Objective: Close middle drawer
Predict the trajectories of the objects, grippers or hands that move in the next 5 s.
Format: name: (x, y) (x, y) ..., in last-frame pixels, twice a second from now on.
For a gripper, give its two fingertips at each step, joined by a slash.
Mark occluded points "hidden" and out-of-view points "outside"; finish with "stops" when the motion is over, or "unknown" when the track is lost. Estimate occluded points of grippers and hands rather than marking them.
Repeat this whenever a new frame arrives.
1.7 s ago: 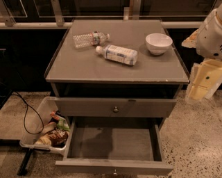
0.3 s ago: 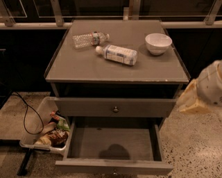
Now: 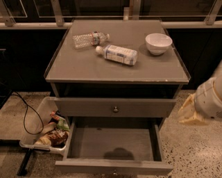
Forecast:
robot gripper: (178, 115)/(179, 122) (174, 119)/(176, 126) (166, 127)/(168, 134) (158, 136)/(159, 142) (154, 142)/(155, 146) (148, 155)/(149, 159) (143, 169)/(143, 172) (142, 175)/(142, 177) (141, 175)/(141, 177) (140, 173)/(140, 177) (139, 172)/(138, 177)

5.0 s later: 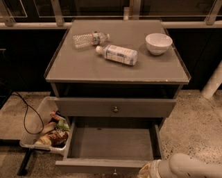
gray wooden drawer with metal knob: (114, 145) (114, 143) (114, 140) (114, 138) (114, 136) (114, 133) (115, 131) (115, 131) (115, 128) (115, 122) (115, 120)
robot gripper: (139, 172)/(138, 177) (139, 168)/(141, 177) (139, 163)/(143, 177) (137, 160)/(139, 172) (135, 156)/(135, 160) (134, 151)/(134, 153) (135, 149)/(135, 151) (135, 149)/(135, 151) (135, 142)/(134, 155) (138, 129)/(134, 150) (139, 123)/(134, 138)

